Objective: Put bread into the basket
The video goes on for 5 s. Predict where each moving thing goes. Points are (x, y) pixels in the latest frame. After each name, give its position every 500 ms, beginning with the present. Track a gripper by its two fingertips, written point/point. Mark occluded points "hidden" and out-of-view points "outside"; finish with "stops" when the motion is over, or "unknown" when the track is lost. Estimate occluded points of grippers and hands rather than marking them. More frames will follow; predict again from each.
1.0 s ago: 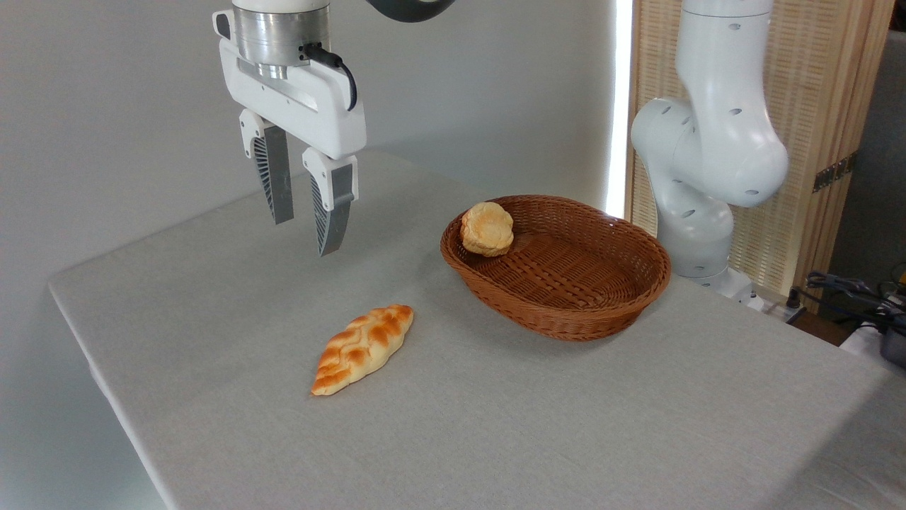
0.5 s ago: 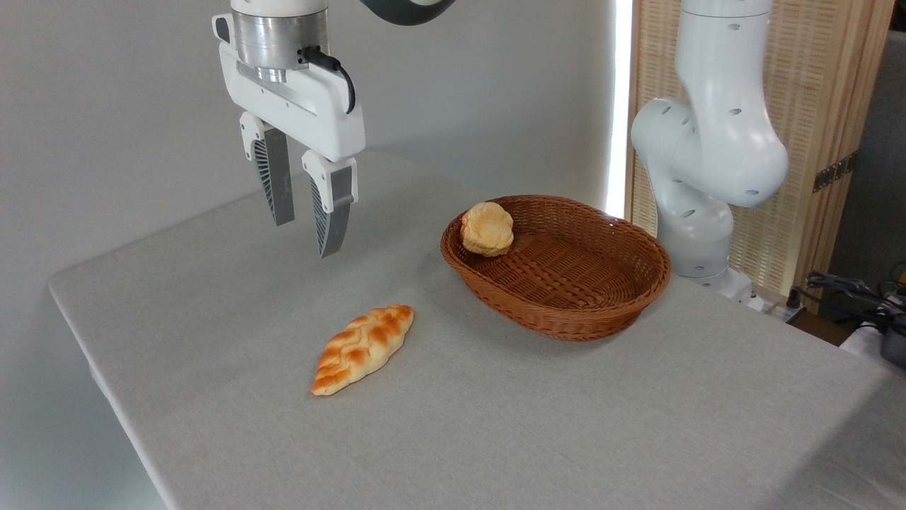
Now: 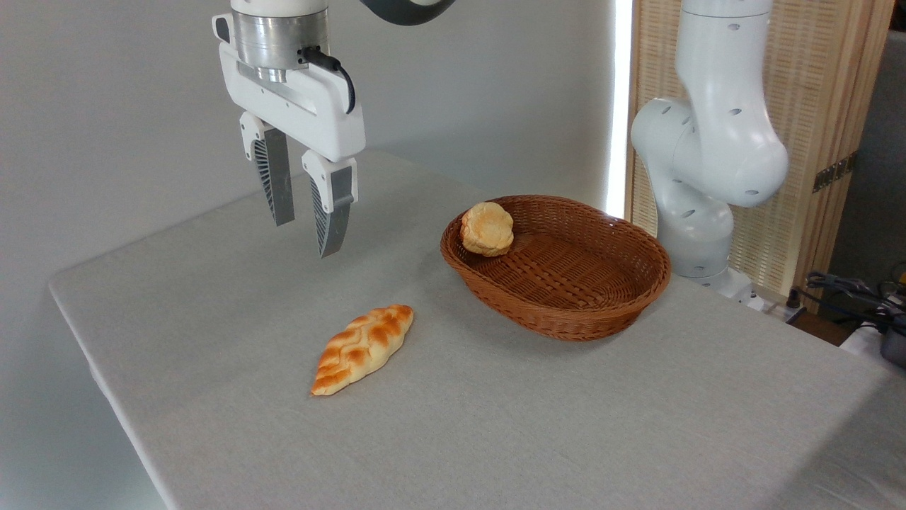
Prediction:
two-finger robot gripper: (285, 222)/(330, 254) (289, 222)/(334, 254) (290, 222)/(334, 253) (290, 221)/(335, 252) (298, 229)/(342, 260) (315, 266)/(356, 296) (326, 297)/(366, 326) (335, 325)/(374, 352) (339, 332)/(377, 358) stops

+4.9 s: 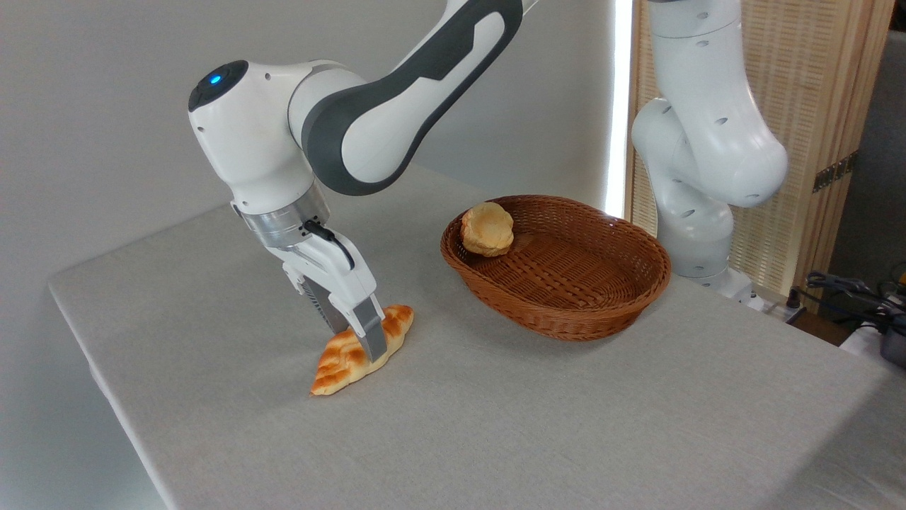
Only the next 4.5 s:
braided bread loaf: (362, 348) (362, 348) (351, 340) (350, 303) (396, 243) (452, 221) (495, 235) (514, 262) stops
two-finger robot gripper: (343, 336)/(378, 360) (348, 340)/(372, 354) (338, 329)/(364, 344) (338, 290)/(365, 306) (383, 230)/(411, 246) (439, 208)/(468, 224) (480, 225)/(509, 239) (486, 227)/(528, 248) (460, 214)/(501, 237) (375, 198)/(415, 227)

